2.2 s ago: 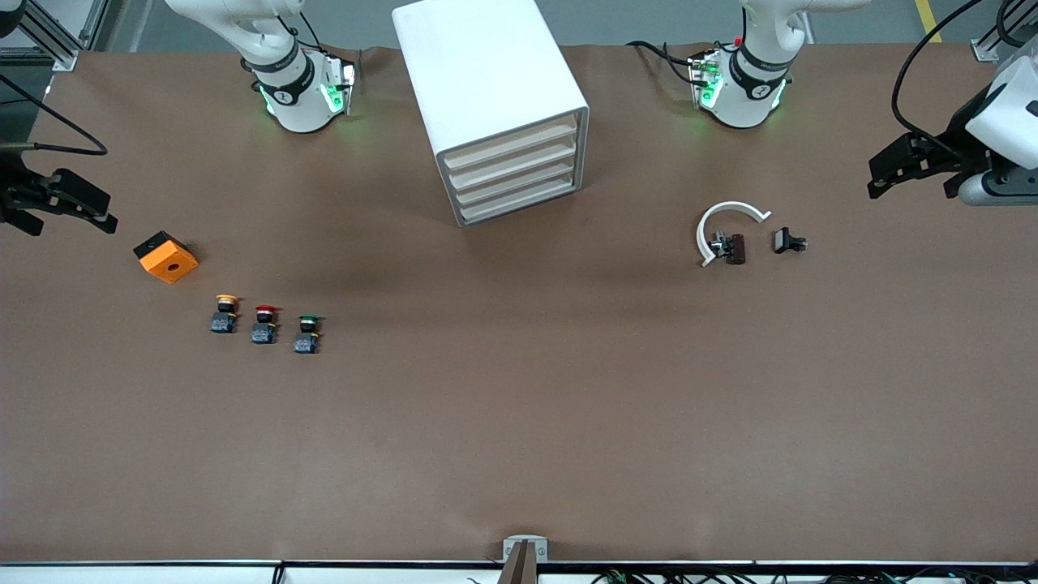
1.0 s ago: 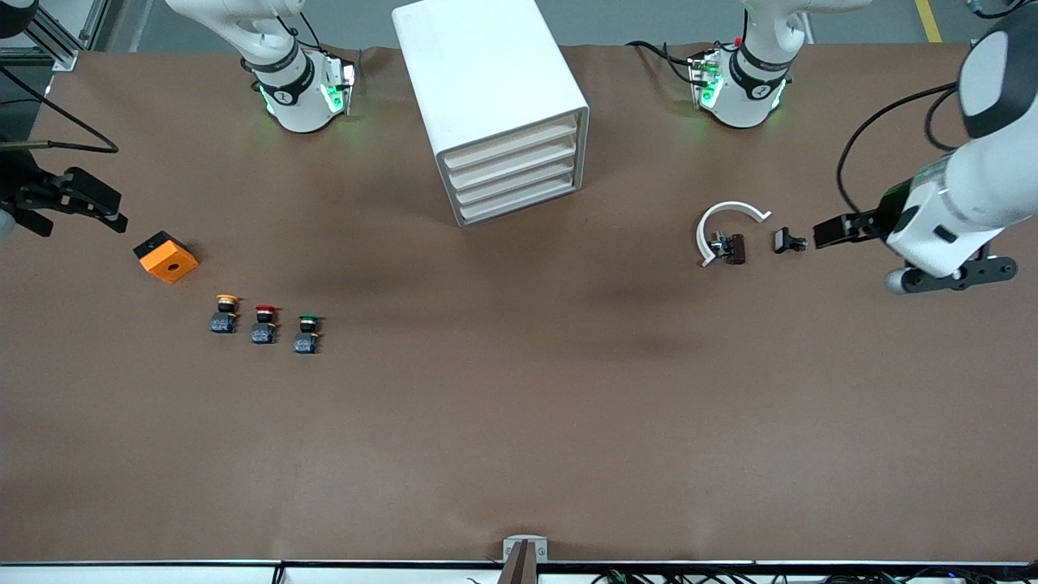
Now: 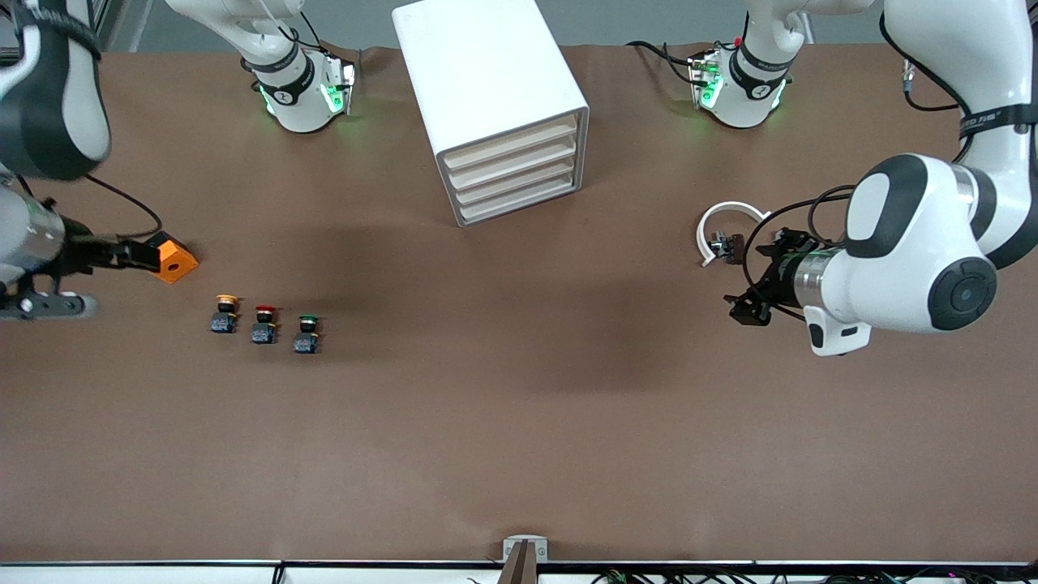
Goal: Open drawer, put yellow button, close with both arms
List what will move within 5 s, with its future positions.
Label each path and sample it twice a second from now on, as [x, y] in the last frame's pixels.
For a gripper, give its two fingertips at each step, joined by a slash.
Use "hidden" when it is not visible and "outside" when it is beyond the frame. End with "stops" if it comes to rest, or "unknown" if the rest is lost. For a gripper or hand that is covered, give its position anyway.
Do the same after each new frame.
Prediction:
yellow push button: [225, 315] [225, 315] [225, 315] [225, 315] [225, 315] [224, 313] [219, 305] [242, 251] [312, 212] [388, 185] [439, 176]
robot's left gripper: [729, 298]/[758, 253] [701, 302]/[717, 252] [663, 292]/[669, 242] [631, 280]/[631, 233] [628, 273]/[629, 230] [613, 269]/[610, 231] [603, 266]/[598, 233] [584, 252]/[579, 220] [538, 203]/[532, 171] [517, 172]/[512, 143] [507, 147]/[505, 134]
robot's right gripper: [91, 267]/[154, 265] [123, 312]/[176, 311] [157, 325]/[204, 324] [181, 325]/[226, 323] [193, 323]/[235, 321] [210, 324]/[231, 323] [207, 316]/[227, 315] [227, 264]/[250, 268] [288, 225]/[310, 232] [365, 191]/[385, 203] [421, 177]/[439, 191]

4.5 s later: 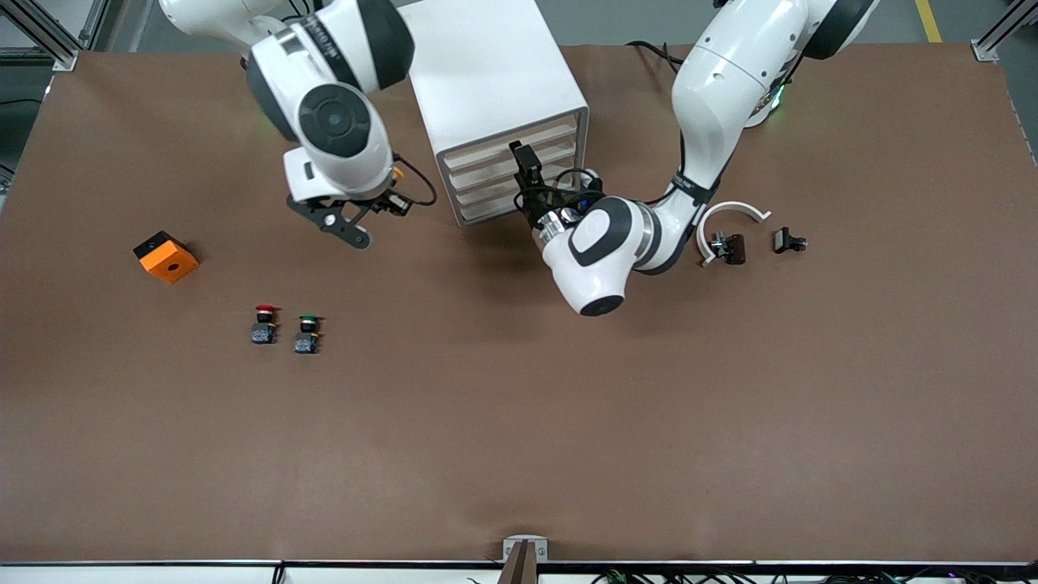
yellow push button: [386, 185] [437, 176] [483, 171] [497, 171] [503, 171] [513, 170] stops
white drawer: [496, 99] [496, 99] [499, 106] [507, 129] [512, 142] stops
robot's left gripper: [518, 173]/[513, 144] [506, 147]/[505, 134] [510, 148]/[509, 143] [523, 172]/[522, 167] [530, 194]/[530, 187] [558, 244]/[557, 213] [593, 286]/[596, 246] [613, 307]/[619, 263] [619, 314]/[627, 266] [630, 344]/[635, 293] [656, 348]/[674, 300]
robot's right gripper: [362, 192]/[382, 204] [420, 176]/[437, 191] [473, 174]/[487, 190] [478, 176]/[491, 193] [482, 173]/[495, 190] [498, 172]/[510, 189] [505, 169]/[518, 185] [501, 158]/[528, 193] [476, 141]/[509, 182] [414, 151]/[459, 185] [330, 186]/[388, 200]

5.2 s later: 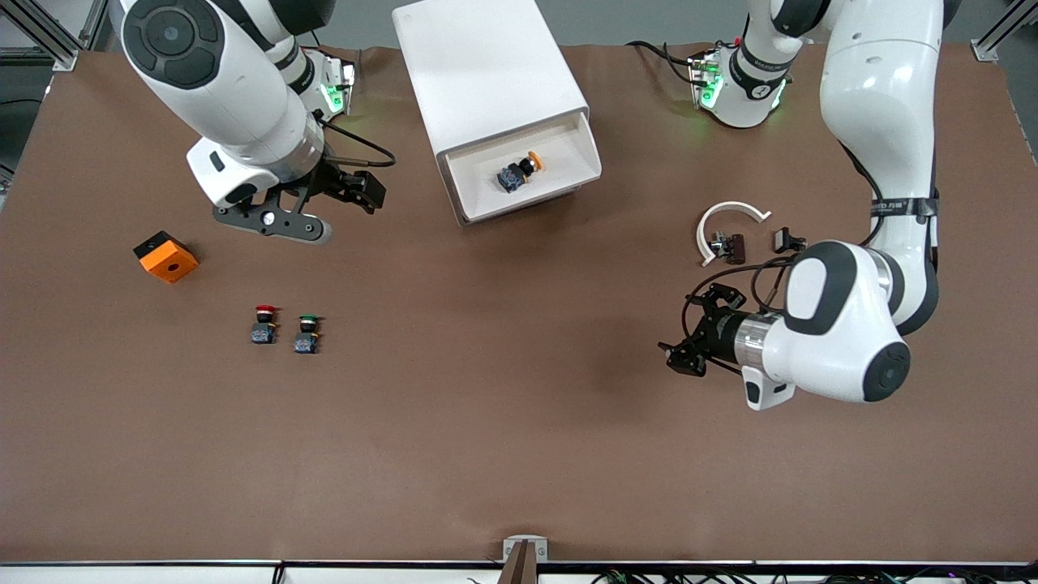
yellow push button: [519, 172] [519, 172] [519, 172] [519, 172] [519, 172] [519, 172] [513, 159] [508, 146] [505, 139] stops
white drawer: [514, 149] [514, 149] [514, 149] [514, 149] [514, 149] [514, 149] [507, 131] [500, 111] [497, 100] stops
robot's left gripper: [662, 344]/[687, 300] [649, 334]/[690, 305] [627, 337]/[673, 313] [610, 332]/[656, 311] [570, 290]/[617, 275] [538, 228]/[583, 220] [513, 197]/[558, 190] [500, 177]/[544, 172] [492, 166]/[536, 162] [503, 196]/[547, 189] [609, 308]/[654, 293]
robot's right gripper: [309, 195]/[369, 206] [245, 222]/[306, 223] [178, 233]/[238, 227] [109, 230]/[168, 227] [87, 229]/[150, 226] [59, 214]/[127, 211] [49, 206]/[118, 203] stops

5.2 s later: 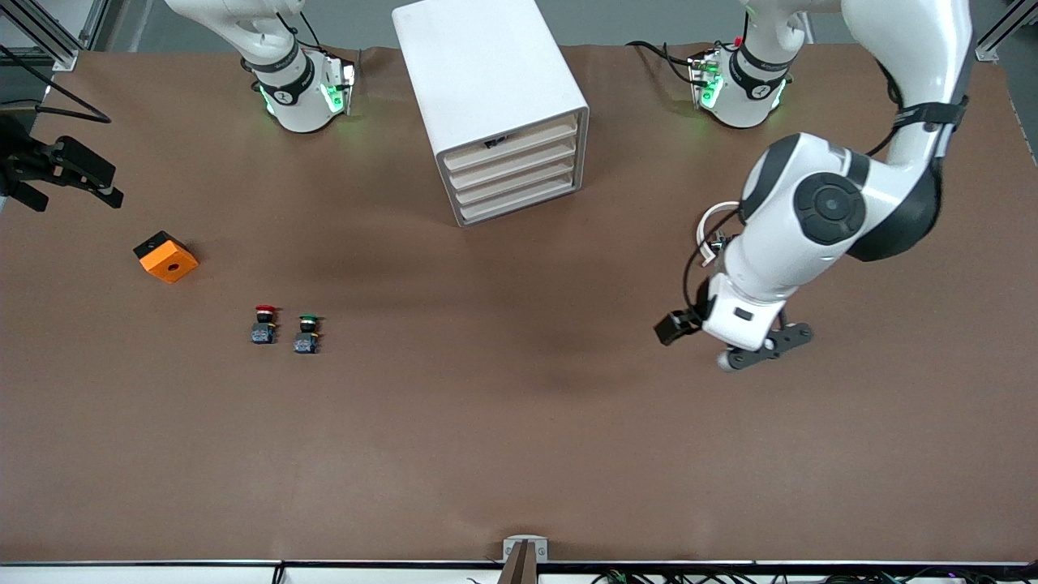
robot's left gripper: [662, 338]/[710, 321] [782, 341]/[834, 318] [834, 281]/[897, 265] [889, 217]/[957, 212] [876, 208]/[943, 208] [881, 203]/[949, 203] [909, 199]/[981, 201] [918, 198]/[989, 199] [925, 197]/[998, 198] [916, 197]/[988, 199] [880, 195]/[950, 197]

